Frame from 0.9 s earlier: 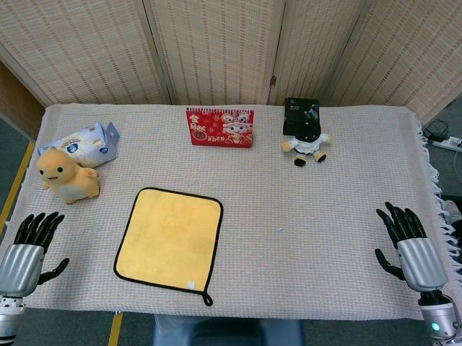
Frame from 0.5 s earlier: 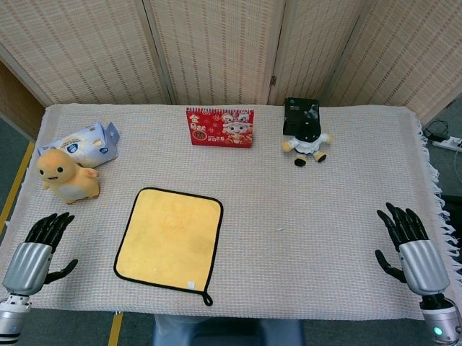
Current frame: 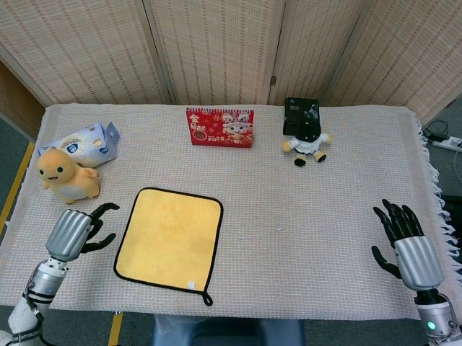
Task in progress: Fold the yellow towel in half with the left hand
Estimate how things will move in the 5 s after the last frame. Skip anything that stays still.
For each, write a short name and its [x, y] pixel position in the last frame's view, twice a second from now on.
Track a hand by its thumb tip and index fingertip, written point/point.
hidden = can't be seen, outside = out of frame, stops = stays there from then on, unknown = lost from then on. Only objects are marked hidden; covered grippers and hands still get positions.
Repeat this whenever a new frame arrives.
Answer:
yellow towel with dark backing: [170, 240] [170, 240] [170, 240] [170, 240] [170, 240] [170, 240] [170, 240] [170, 241] [170, 243] [168, 249] [167, 255]
left robot hand: [115, 234]/[119, 208] [149, 216]/[154, 201] [160, 204]/[165, 190] [170, 204]/[175, 187] [173, 199]/[180, 188] [173, 197]/[179, 191] [172, 197]/[176, 192] [172, 197]/[175, 193] [172, 205]/[173, 203] [164, 228]/[166, 226] [157, 252]/[158, 249]
right robot hand: [373, 247]/[374, 208] [380, 241]/[383, 201] [388, 236]/[394, 197] [401, 239]/[409, 199] [406, 239]/[416, 200] [406, 239]/[416, 200] [406, 239]/[415, 200] [405, 240]/[414, 200] [401, 243]/[409, 203] [394, 249]/[400, 208] [390, 253]/[394, 213]

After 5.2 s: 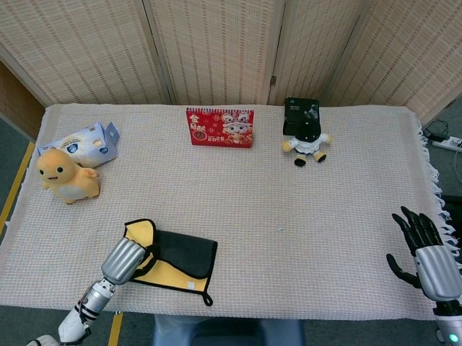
left robot hand: [154, 259]/[156, 257] [150, 269]/[151, 266] [148, 274]/[150, 266] [143, 268]/[152, 245] [138, 246]/[145, 233] [142, 236]/[149, 225] [142, 238]/[147, 229] [141, 239]/[144, 233] [137, 240]/[138, 237] [124, 249]/[125, 243] [115, 262]/[119, 248]

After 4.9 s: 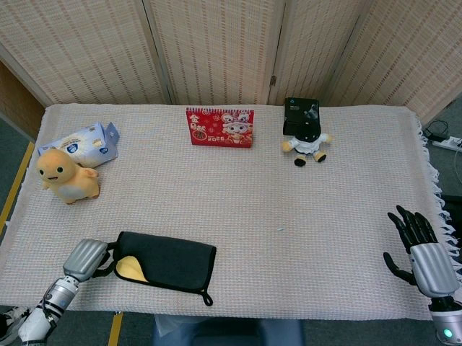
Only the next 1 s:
left robot hand: [115, 262]/[118, 252] [113, 262]/[122, 231] [93, 250]/[101, 220]

